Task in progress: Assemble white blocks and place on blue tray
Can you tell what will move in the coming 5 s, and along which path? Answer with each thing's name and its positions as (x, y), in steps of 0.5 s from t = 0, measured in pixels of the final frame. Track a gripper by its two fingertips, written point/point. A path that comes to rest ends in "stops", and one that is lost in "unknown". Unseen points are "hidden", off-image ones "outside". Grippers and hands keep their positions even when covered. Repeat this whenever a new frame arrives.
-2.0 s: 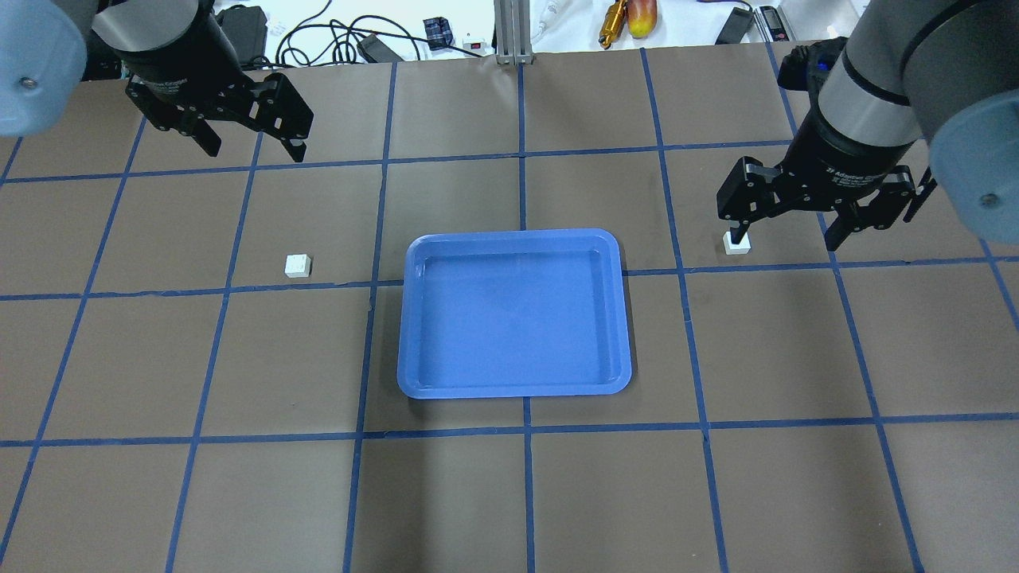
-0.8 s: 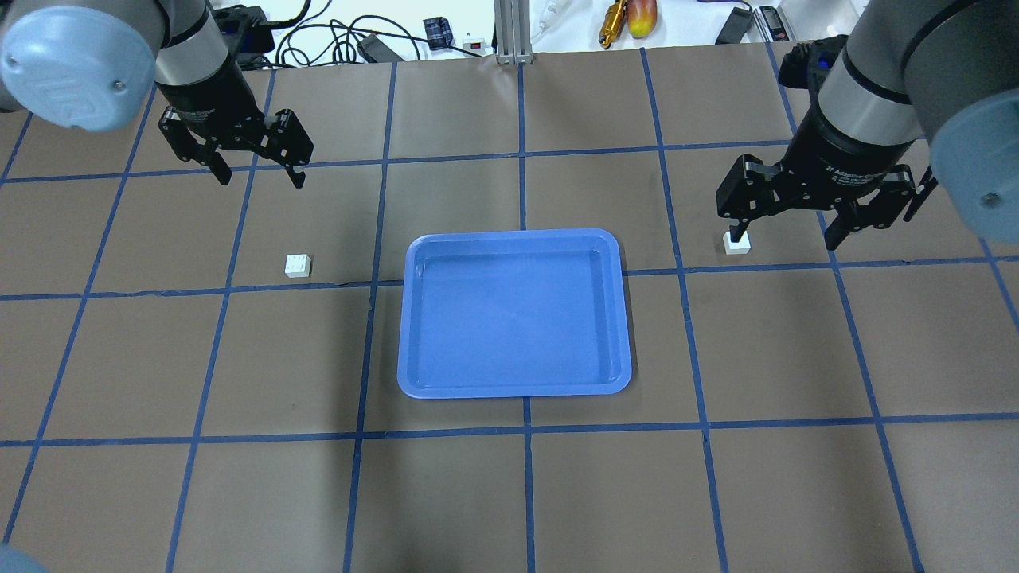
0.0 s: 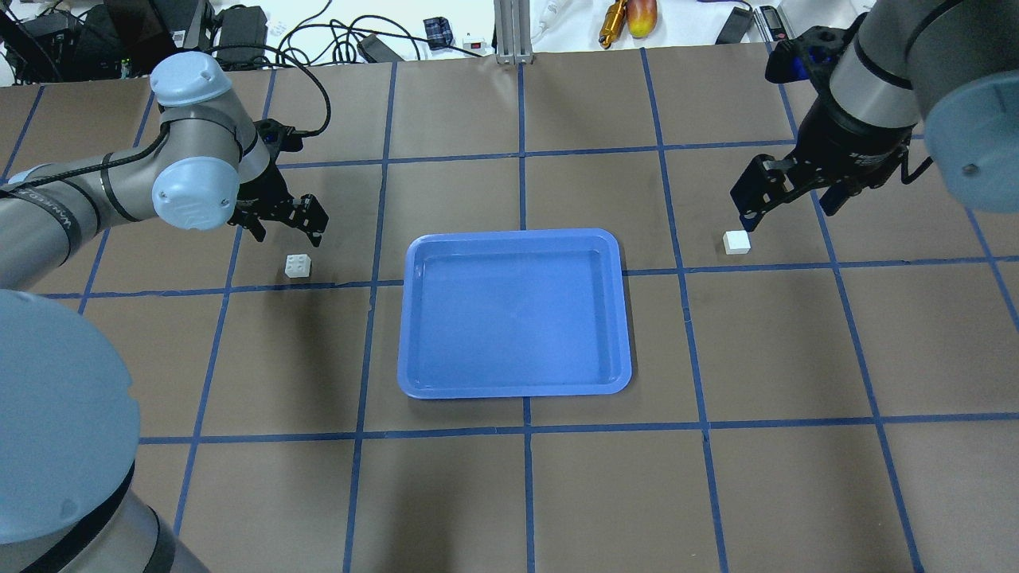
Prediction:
small white block: (298, 266) (298, 266) (298, 266) (303, 254) (338, 238) (420, 249) (479, 286) (505, 313) stops
small white block: (736, 242) (736, 242) (736, 242) (736, 242) (736, 242) (736, 242) (736, 242) (736, 242) (736, 244) (733, 247) (701, 236)
robot's left gripper: (265, 239)/(316, 243) (271, 258)/(320, 262) (288, 266)/(310, 267) (287, 256)/(306, 257) (325, 237)/(347, 235) (428, 259)/(451, 258) (485, 300)/(508, 297) (495, 316)/(517, 314) (492, 320)/(521, 317) (482, 308)/(528, 304) (445, 276)/(496, 270)
robot's right gripper: (748, 225)/(821, 211) (803, 220)/(851, 192) (816, 219)/(836, 179) (804, 227)/(802, 181) (778, 250)/(764, 203) (763, 261)/(749, 216) (755, 265)/(741, 222) (750, 264)/(738, 225) (745, 262)/(736, 236) (748, 260)/(742, 243) (733, 248)/(727, 231)

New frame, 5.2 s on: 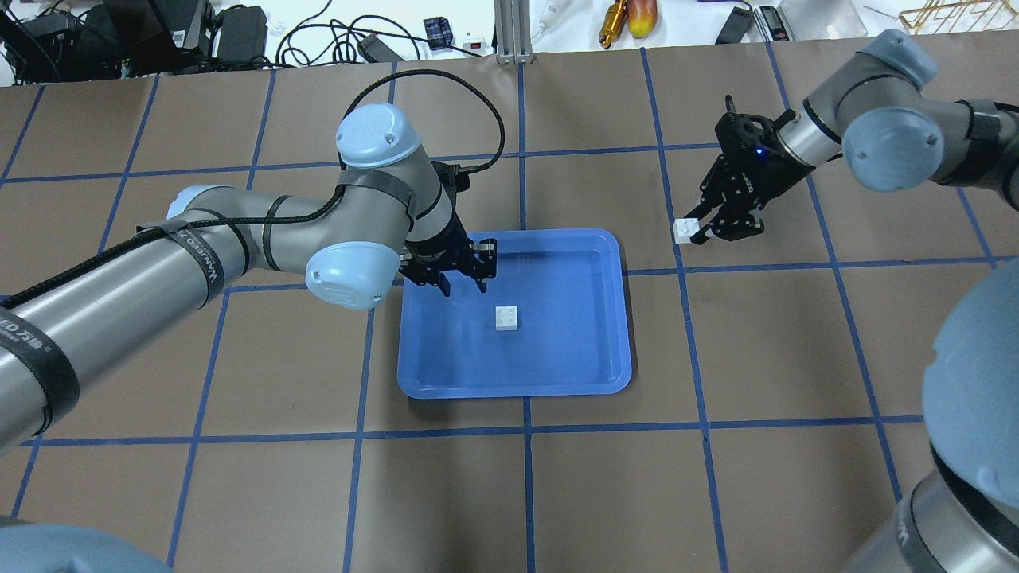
small white block: (686, 231) (610, 259) (568, 285) (547, 308) (543, 312) (535, 321) stops
robot's left gripper: (442, 290)/(489, 284) (466, 303)/(469, 302) (483, 311)/(483, 311) stops
robot's right gripper: (696, 242)/(691, 225) (615, 270)/(611, 253) (565, 295)/(565, 277) (551, 319)/(551, 301) (543, 326)/(544, 306) (538, 334)/(539, 314) (531, 338)/(531, 319) (530, 339)/(531, 319) (530, 339)/(531, 320) (530, 344)/(533, 314) (530, 347)/(535, 308)

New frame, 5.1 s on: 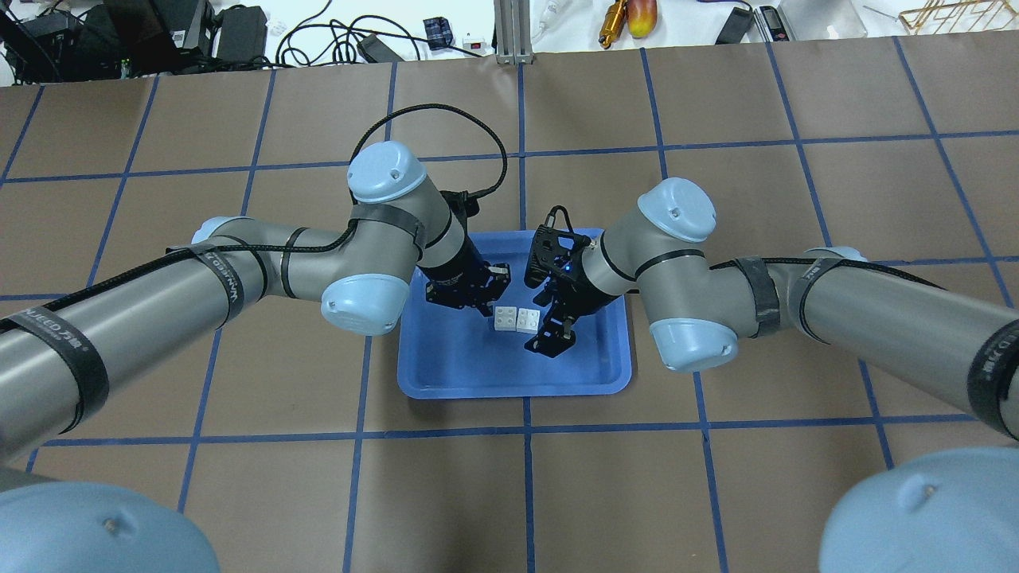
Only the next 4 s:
robot's left gripper: (489, 312)/(489, 312) (489, 314)/(489, 314) (493, 318)/(494, 318) (495, 318)/(495, 318) (494, 313)/(494, 313) (470, 271)/(470, 271) (395, 219)/(396, 219) (298, 179)/(309, 179) (225, 164)/(297, 168)
robot's right gripper: (529, 347)/(536, 307) (527, 335)/(545, 291) (547, 319)/(579, 282) (578, 271)/(626, 250) (639, 204)/(702, 200) (697, 198)/(774, 201) (732, 204)/(821, 213) stops

